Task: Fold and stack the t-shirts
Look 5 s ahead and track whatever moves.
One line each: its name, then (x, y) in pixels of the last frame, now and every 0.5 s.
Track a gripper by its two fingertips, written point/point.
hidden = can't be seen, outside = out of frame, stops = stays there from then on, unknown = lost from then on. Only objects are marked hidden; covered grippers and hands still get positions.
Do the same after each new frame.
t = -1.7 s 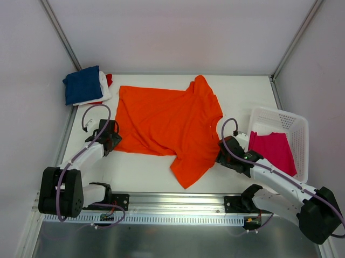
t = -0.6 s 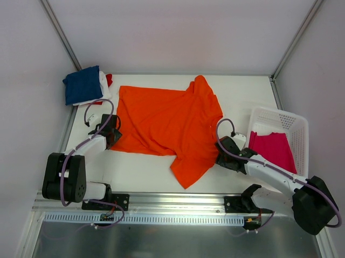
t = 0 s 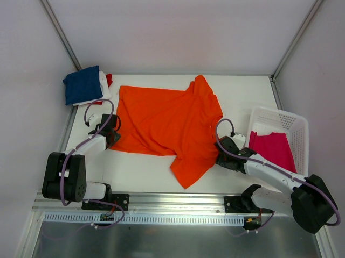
orange t-shirt: (171, 127) (171, 127) (171, 127) (170, 128) (170, 129) (170, 129) (170, 129) (171, 130) (173, 132) stops
robot's left gripper: (111, 141)/(114, 138) (113, 139)/(113, 139) (108, 137)/(108, 137) (108, 149)/(109, 149) (108, 151)/(109, 151) (108, 152)/(109, 152) (108, 152)/(108, 152) (108, 152)/(108, 152) (109, 152)/(110, 151) (103, 154)/(117, 141) (110, 158)/(124, 146)
robot's right gripper: (220, 161)/(227, 163) (220, 160)/(227, 163) (219, 160)/(226, 163) (220, 162)/(227, 164) (221, 161)/(228, 163) (203, 162)/(210, 164) (206, 163)/(206, 163) (217, 164)/(217, 164) (224, 167)/(224, 167) (220, 166)/(238, 173) (207, 171)/(225, 178)

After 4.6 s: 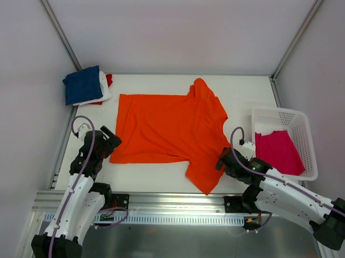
robot's left gripper: (104, 151)/(118, 138) (110, 159)/(124, 147) (111, 159)/(125, 147) (111, 159)/(126, 148) (112, 159)/(126, 148) (112, 159)/(125, 148) (113, 168)/(125, 156) (113, 165)/(119, 159) (115, 162)/(115, 162) (115, 155)/(115, 155) (114, 146)/(114, 145)
robot's right gripper: (220, 165)/(238, 172) (204, 179)/(222, 185) (204, 186)/(222, 193) (198, 181)/(214, 189) (202, 184)/(208, 186) (205, 186)/(205, 186) (206, 186)/(206, 186) (206, 185)/(206, 185) (209, 185)/(209, 185) (215, 179)/(215, 179) (216, 167)/(216, 167)

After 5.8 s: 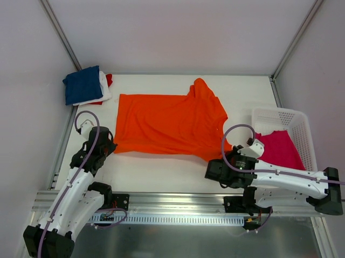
robot's left gripper: (111, 144)/(112, 144) (114, 140)/(114, 140) (117, 134)/(117, 134) (121, 127)/(121, 127) (126, 123)/(126, 123) (124, 118)/(124, 118) (123, 117)/(123, 117) (123, 117)/(123, 117) (116, 117)/(130, 112) (119, 102)/(134, 96) (122, 104)/(137, 99)
robot's right gripper: (228, 151)/(228, 151) (218, 133)/(218, 133) (212, 127)/(212, 127) (215, 125)/(215, 125) (219, 118)/(219, 118) (223, 110)/(223, 110) (220, 109)/(220, 109) (218, 110)/(218, 110) (210, 110)/(227, 111) (201, 80)/(218, 81) (206, 84)/(218, 90)

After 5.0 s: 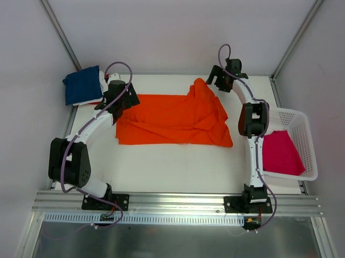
robot's left gripper: (122, 104)/(137, 99) (129, 104)/(143, 100) (129, 104)/(144, 100) (129, 104)/(144, 100) (122, 101)/(135, 97) (114, 89)/(126, 84) (113, 93)/(123, 88) (116, 96)/(125, 90) (121, 98)/(128, 92) (124, 98)/(127, 96) (127, 98)/(127, 98)
robot's right gripper: (206, 84)/(219, 89) (200, 80)/(211, 87) (199, 77)/(207, 84) (196, 82)/(199, 84) (201, 88)/(201, 88) (208, 89)/(208, 89) (209, 93)/(209, 93) (210, 92)/(210, 92) (210, 93)/(210, 93) (213, 91)/(213, 91) (214, 93)/(214, 93)

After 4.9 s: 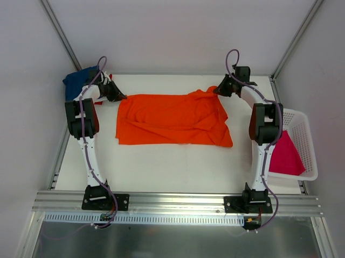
orange t-shirt: (175, 118) (174, 118) (174, 119) (174, 123) (174, 127) (174, 128) (175, 130) (175, 133) (167, 139) (170, 142) (170, 143)
robot's left gripper: (127, 98)/(127, 98) (128, 99)/(128, 99) (125, 96)/(125, 96) (124, 103)/(124, 103) (123, 109)/(123, 109) (123, 119)/(123, 118) (121, 126)/(122, 126) (121, 125)/(122, 125) (97, 112)/(98, 112) (99, 123)/(105, 122) (109, 110)/(116, 110)
robot's right gripper: (214, 92)/(214, 92) (216, 91)/(216, 91) (219, 93)/(219, 93) (221, 104)/(221, 104) (221, 114)/(221, 114) (221, 125)/(221, 125) (221, 134)/(221, 134) (223, 138)/(223, 138) (225, 145)/(225, 145) (227, 151)/(227, 151) (227, 143)/(242, 149)

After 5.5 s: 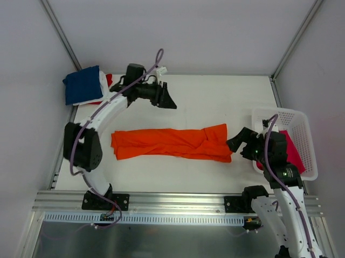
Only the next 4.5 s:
orange t-shirt: (171, 143) (171, 143) (171, 143) (171, 143) (160, 138) (145, 135) (132, 129) (128, 127) stops
robot's left gripper: (174, 105)/(177, 107) (217, 141)/(217, 141) (222, 146)/(222, 146) (218, 150)/(218, 150) (207, 135)/(207, 135) (190, 120)/(190, 120) (166, 102)/(166, 102) (140, 82)/(141, 82) (129, 60)/(145, 61) (109, 62)/(132, 65)
robot's right gripper: (228, 142)/(243, 148) (231, 152)/(245, 157) (232, 154)/(246, 160) (235, 156)/(249, 162) (236, 157)/(250, 163) (237, 158)/(251, 164) (237, 158)/(251, 164) (234, 159)/(249, 165) (215, 147)/(227, 154) (144, 129)/(144, 129)

